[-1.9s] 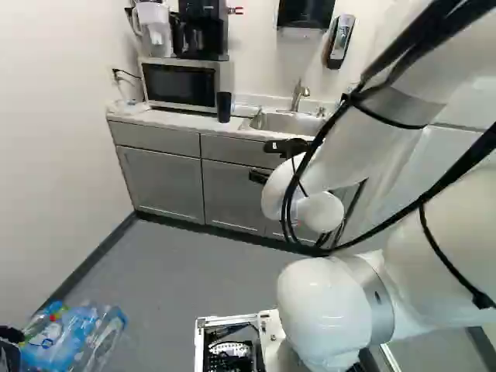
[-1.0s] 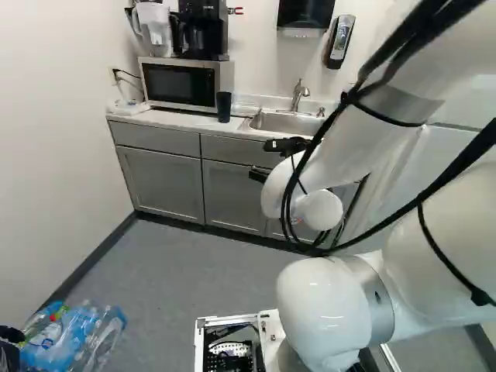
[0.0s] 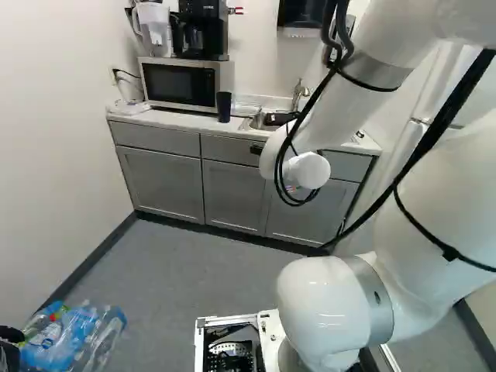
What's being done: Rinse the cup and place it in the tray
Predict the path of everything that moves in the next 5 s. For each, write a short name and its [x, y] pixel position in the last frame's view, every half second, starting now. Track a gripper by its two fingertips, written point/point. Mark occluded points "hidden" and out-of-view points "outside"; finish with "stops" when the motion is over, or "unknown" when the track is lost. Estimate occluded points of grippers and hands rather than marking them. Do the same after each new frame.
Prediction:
black gripper with orange tips: [254, 145]/[292, 152] [255, 137]/[293, 144] [256, 130]/[293, 136] [257, 123]/[294, 129] [257, 118]/[294, 123] [257, 112]/[295, 117] [257, 105]/[295, 111] [257, 99]/[295, 105] [257, 95]/[295, 100] [257, 90]/[295, 96] [257, 86]/[295, 91]

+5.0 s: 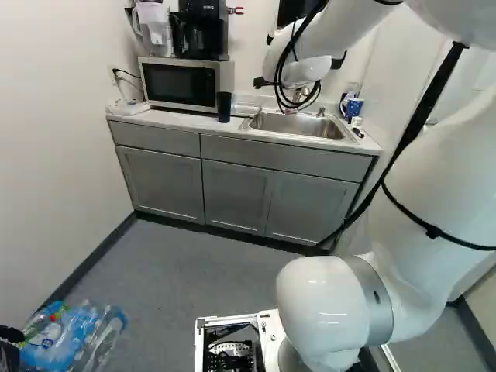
metal faucet handle: [298, 84] [298, 84] [298, 84] [298, 84] [298, 84] [298, 84] [298, 84] [305, 85] [311, 86] [315, 87] [316, 88]
black gripper with orange tips: [257, 86]/[295, 91] [257, 81]/[295, 87] [258, 77]/[296, 82] [259, 71]/[297, 75] [260, 62]/[298, 65] stops

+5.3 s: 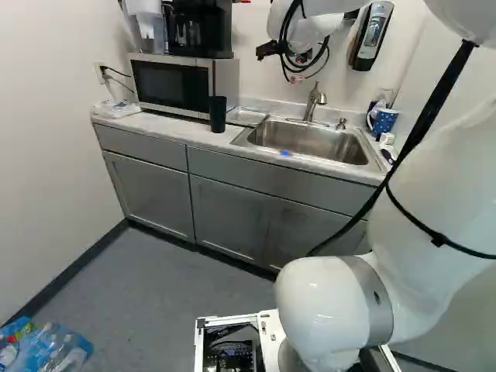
black gripper with orange tips: [260, 60]/[298, 63] [260, 60]/[298, 63] [261, 60]/[299, 63] [265, 60]/[302, 64] [271, 66]/[308, 69] [276, 71]/[312, 74] [279, 77]/[314, 80] [281, 83]/[315, 85] [283, 85]/[316, 87] [285, 84]/[318, 86] [286, 81]/[318, 84]

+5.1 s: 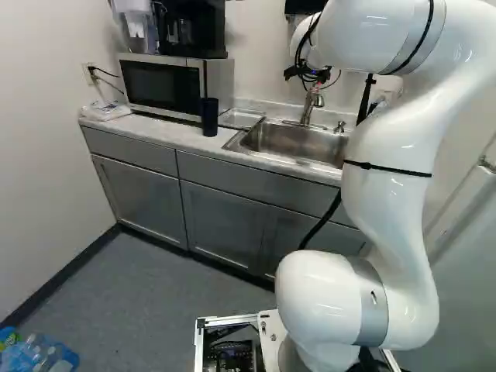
black gripper with orange tips: [287, 81]/[319, 84] [283, 81]/[315, 84] [280, 81]/[312, 84] [280, 84]/[312, 87] [279, 85]/[312, 87] [281, 88]/[312, 90] [281, 87]/[312, 89] [281, 83]/[312, 86] [283, 81]/[312, 84] [282, 82]/[312, 85] [277, 83]/[309, 86]

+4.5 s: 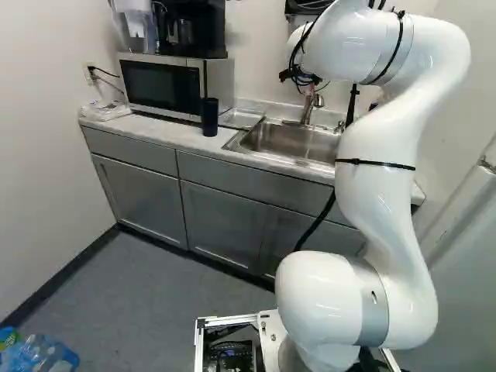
black gripper with orange tips: [282, 82]/[312, 85] [277, 83]/[309, 86] [272, 84]/[305, 88] [273, 92]/[308, 96] [274, 101]/[310, 104] [274, 109]/[312, 112] [284, 113]/[322, 116] [293, 117]/[332, 121] [298, 119]/[337, 124] [285, 119]/[324, 122] [272, 119]/[310, 121]

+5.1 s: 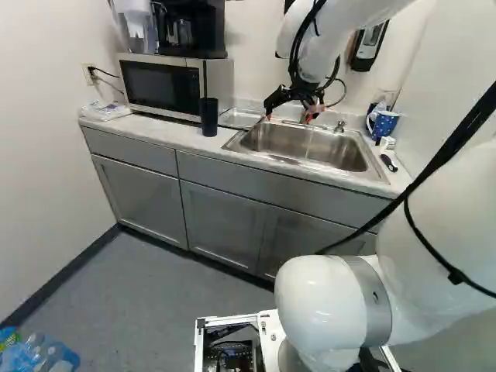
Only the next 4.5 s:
black gripper with orange tips: [269, 119]/[308, 121] [255, 118]/[294, 119] [241, 118]/[279, 118] [228, 117]/[266, 116] [216, 118]/[253, 115] [207, 119]/[243, 115] [202, 119]/[238, 115] [201, 119]/[236, 117] [200, 119]/[234, 117] [199, 117]/[231, 116]

